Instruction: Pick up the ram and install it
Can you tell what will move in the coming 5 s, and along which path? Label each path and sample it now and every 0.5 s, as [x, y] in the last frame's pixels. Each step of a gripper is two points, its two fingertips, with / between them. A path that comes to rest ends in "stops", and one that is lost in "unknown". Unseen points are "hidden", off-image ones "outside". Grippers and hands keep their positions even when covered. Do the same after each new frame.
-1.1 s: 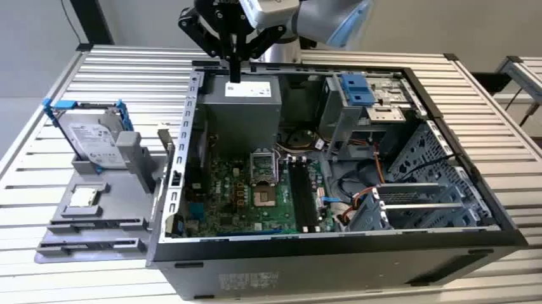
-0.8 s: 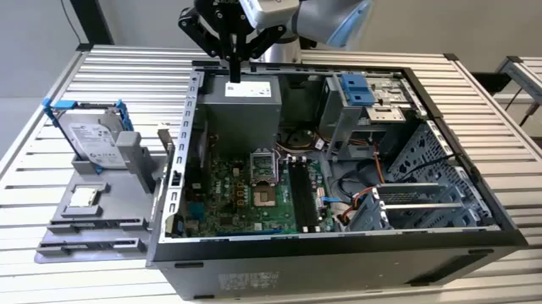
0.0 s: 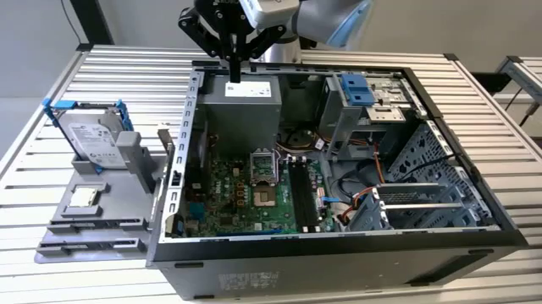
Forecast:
gripper: [236, 80]/[236, 80] [236, 80]/[236, 80] [236, 80]/[236, 80] [230, 80]/[230, 80] [222, 80]/[222, 80] [215, 80]/[215, 80] [208, 80]/[208, 80] [199, 80]/[199, 80] [187, 80]/[187, 80] [178, 79]/[178, 79] [170, 79]/[170, 79]

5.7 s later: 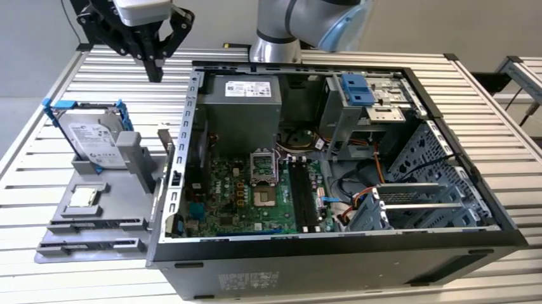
gripper: [157, 79]/[157, 79] [148, 79]/[148, 79] [140, 79]/[140, 79] [131, 79]/[131, 79] [122, 79]/[122, 79] [112, 79]/[112, 79] [102, 79]/[102, 79] [91, 79]/[91, 79] [83, 79]/[83, 79] [74, 78]/[74, 78] [70, 78]/[70, 78]

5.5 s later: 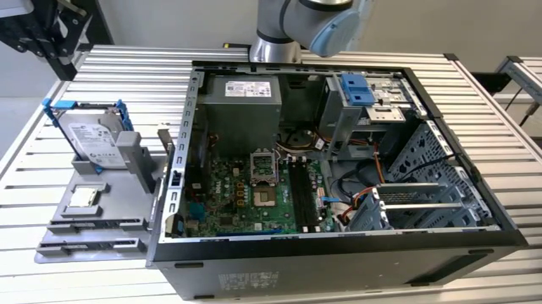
gripper: [68, 78]/[68, 78] [57, 82]/[57, 82] [52, 90]/[52, 90] [46, 100]/[46, 100] [42, 105]/[42, 105] [41, 106]/[41, 106] [36, 114]/[36, 114] [28, 125]/[28, 125] [22, 136]/[22, 136] [16, 146]/[16, 146] [10, 155]/[10, 155]

